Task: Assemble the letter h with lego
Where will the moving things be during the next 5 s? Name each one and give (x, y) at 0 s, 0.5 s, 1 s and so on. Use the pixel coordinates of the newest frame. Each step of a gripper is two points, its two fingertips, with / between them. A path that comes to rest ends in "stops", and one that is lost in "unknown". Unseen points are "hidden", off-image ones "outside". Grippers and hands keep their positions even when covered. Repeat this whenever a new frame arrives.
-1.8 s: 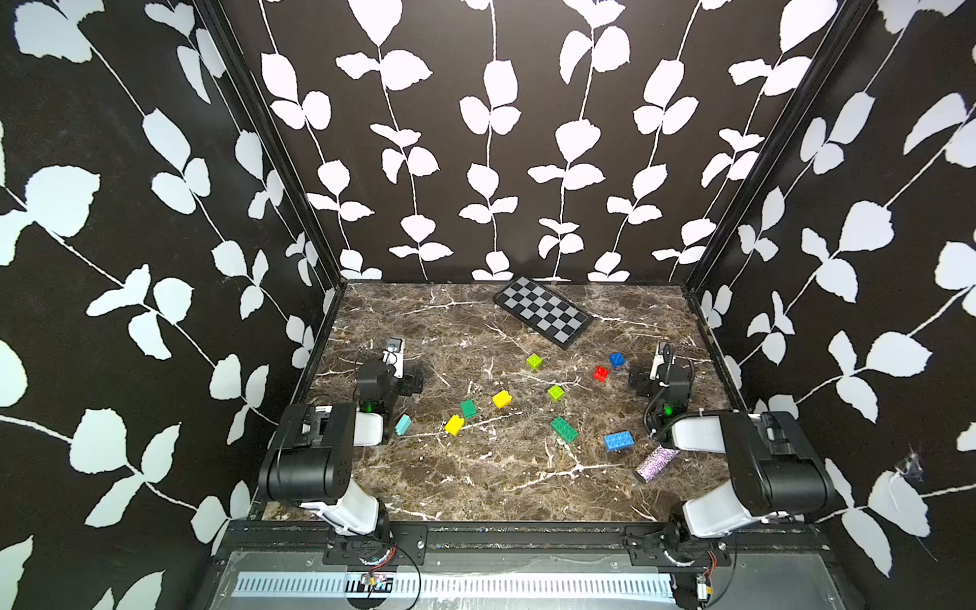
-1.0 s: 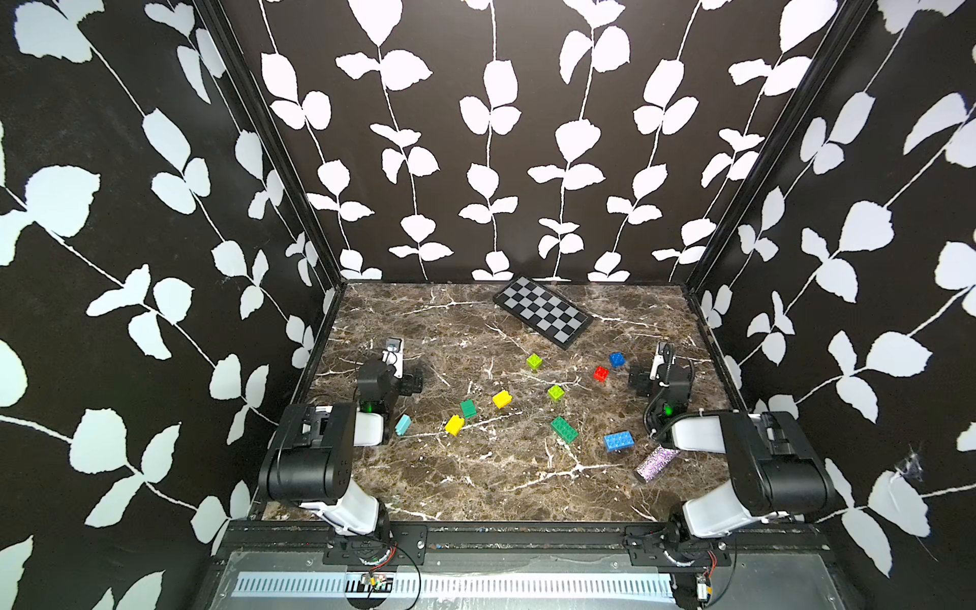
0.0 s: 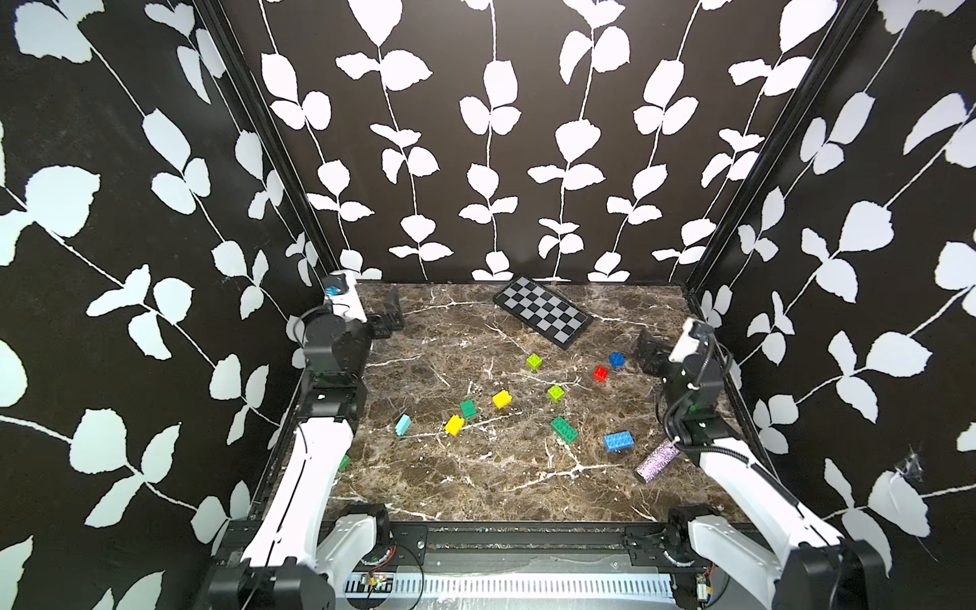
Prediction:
left gripper: (395, 293)/(400, 317) (401, 339)/(409, 361) (427, 395)/(425, 422) (435, 400)/(432, 430) (439, 402)/(436, 433) stops
right gripper: (642, 329)/(634, 354) (636, 342)/(627, 363) (517, 381)/(528, 406) (489, 391)/(500, 410) (493, 388)/(507, 401) (519, 376)/(536, 382) (518, 371)/(537, 374) stops

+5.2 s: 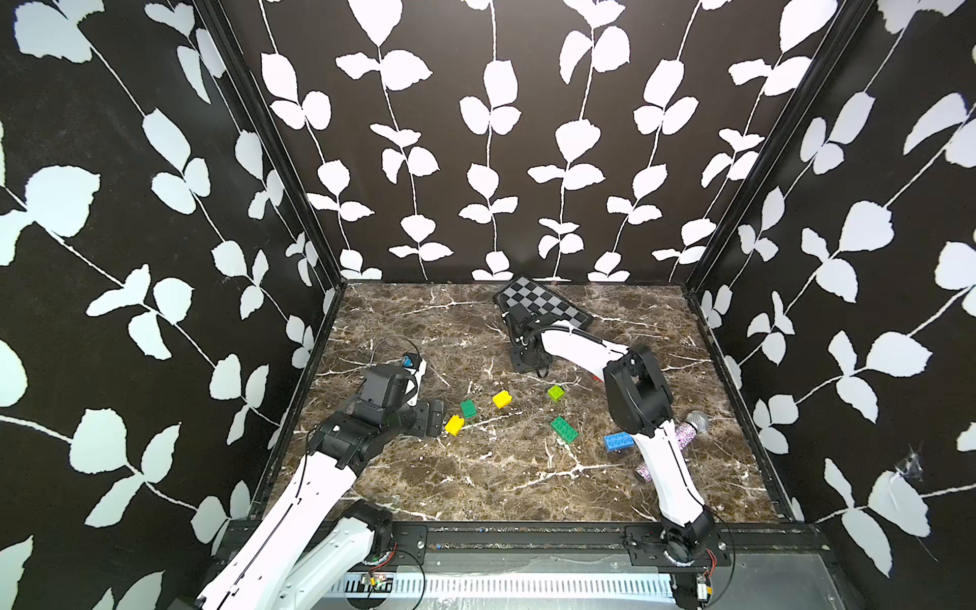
small yellow brick: (502, 398) (500, 400) (486, 416) stops
right gripper: (518, 371)/(538, 368) (508, 393)/(526, 390) (485, 406)/(503, 407) (485, 399)/(504, 401) (506, 389)/(523, 394) (582, 362)/(599, 375) (581, 371)/(604, 381) (587, 372)/(607, 378) (587, 372)/(606, 378) (587, 372)/(605, 378) (522, 380)/(538, 383)

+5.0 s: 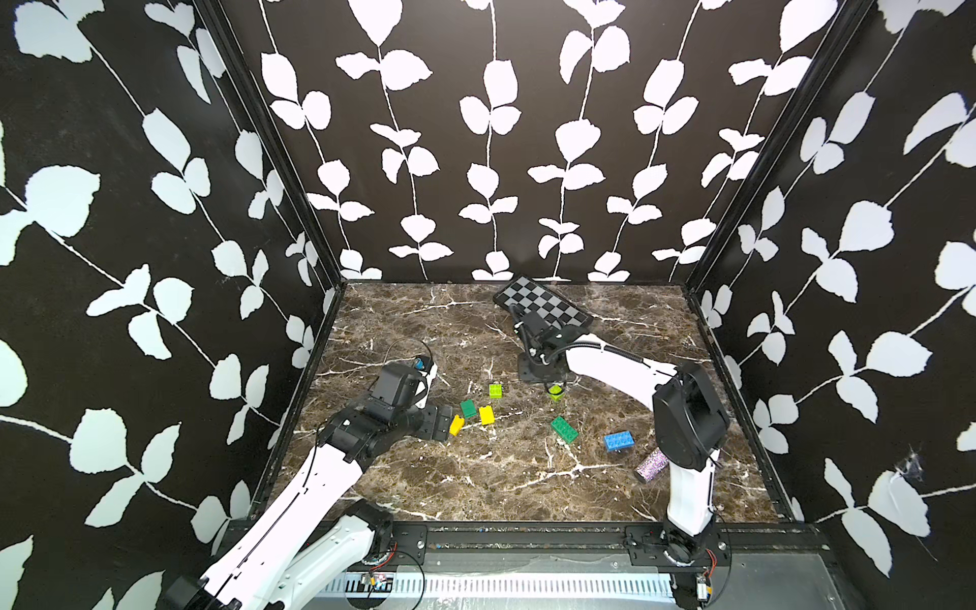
right gripper: (522, 380)/(538, 383) (485, 387)/(503, 386) (485, 390)/(503, 389) (485, 390)/(503, 389) (485, 390)/(503, 389) (485, 390)/(503, 389) (484, 391)/(504, 390) (482, 392)/(503, 392) (479, 392)/(502, 392) (481, 396)/(501, 397) (479, 407)/(498, 409)

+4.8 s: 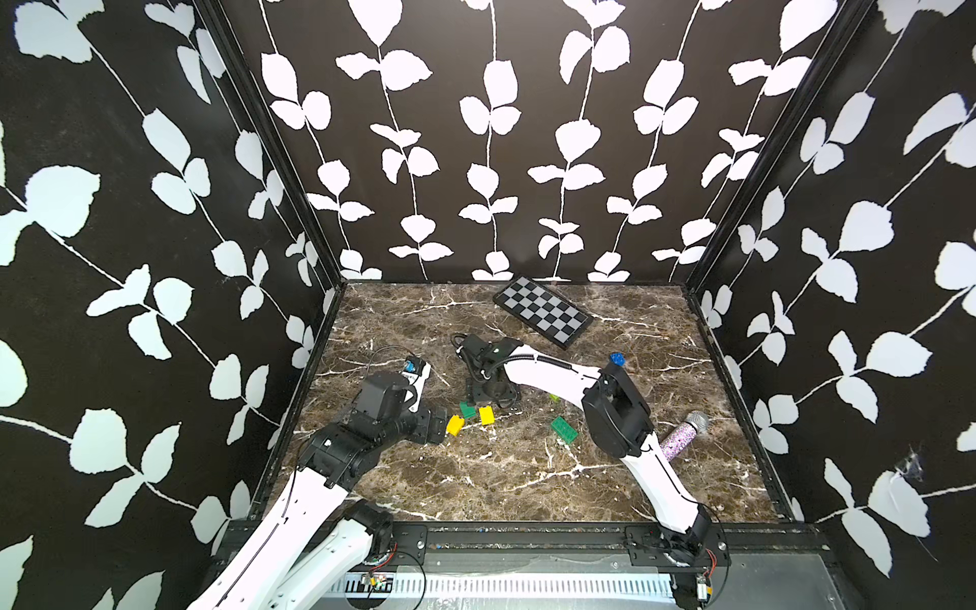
left gripper: (450, 412)/(441, 444) (451, 410)/(442, 442) (452, 407)/(443, 441) (453, 406)/(444, 439) (452, 406)/(443, 439) (473, 406)/(467, 429) (500, 403)/(494, 416) (504, 406)/(497, 418) (506, 408)/(498, 419) (505, 411)/(499, 420) (498, 403)/(493, 414)
right gripper: (479, 403)/(499, 406) (479, 413)/(498, 413) (480, 423)/(498, 421) (483, 432)/(499, 429) (494, 437)/(508, 437) (498, 432)/(509, 427) (497, 425)/(506, 413) (495, 428)/(505, 416) (495, 430)/(506, 417) (497, 431)/(507, 419) (522, 405)/(533, 417)

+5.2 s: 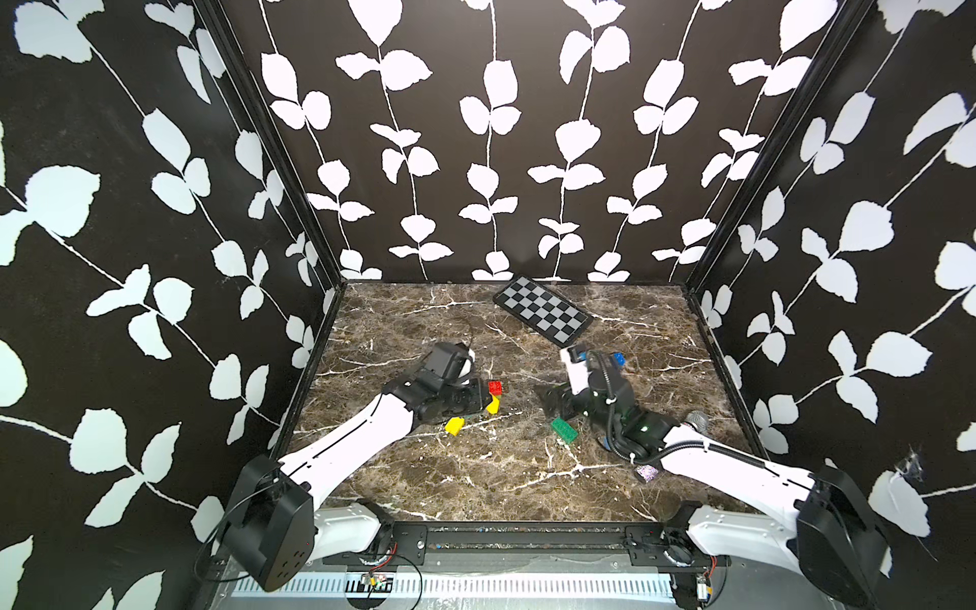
left gripper: (494, 398)/(490, 410) (544, 383)/(535, 397) (535, 388)/(526, 399) (531, 390)/(521, 400) (536, 388)/(522, 398) (554, 406)/(540, 417) (575, 429)/(560, 442) (587, 431)/(570, 446) (585, 430)/(569, 445) (584, 428)/(568, 443) (570, 412)/(552, 424)
right gripper: (537, 389)/(547, 415) (594, 383)/(599, 401) (590, 384)/(592, 404) (587, 384)/(588, 404) (587, 384)/(587, 404) (597, 385)/(596, 404) (609, 386)/(608, 403) (612, 384)/(610, 403) (612, 384)/(610, 403) (612, 384)/(610, 403) (600, 382)/(599, 402)

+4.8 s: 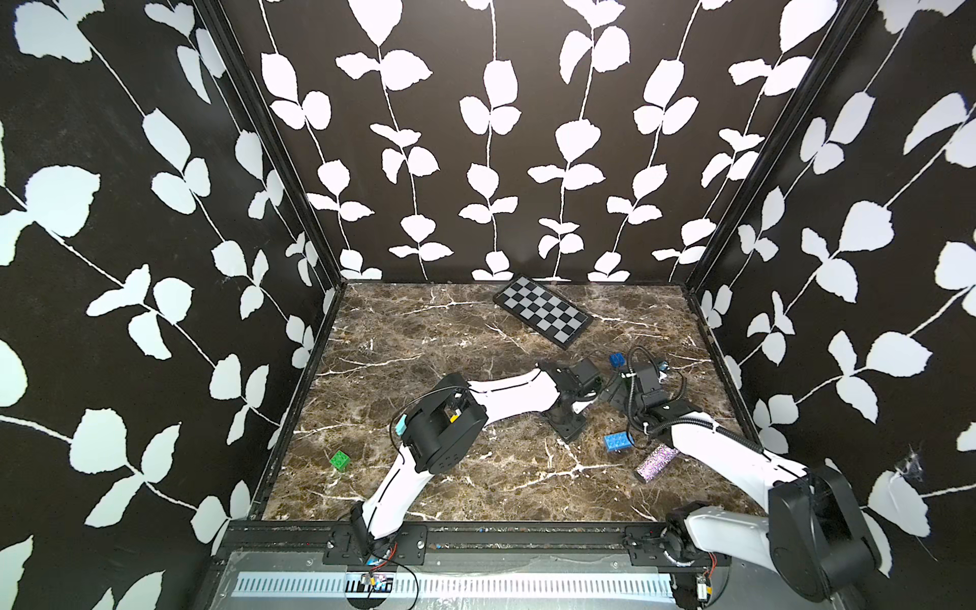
left gripper: (583, 427)/(567, 442) (550, 391)/(529, 395) (525, 380)/(499, 377) (519, 385)/(490, 383) (518, 386)/(487, 386) (518, 386)/(488, 387) (519, 387)/(489, 389) (520, 389)/(489, 390) (525, 387)/(496, 389) stops
right gripper: (612, 384)/(610, 403) (583, 378)/(582, 401) (570, 375)/(569, 400) stops

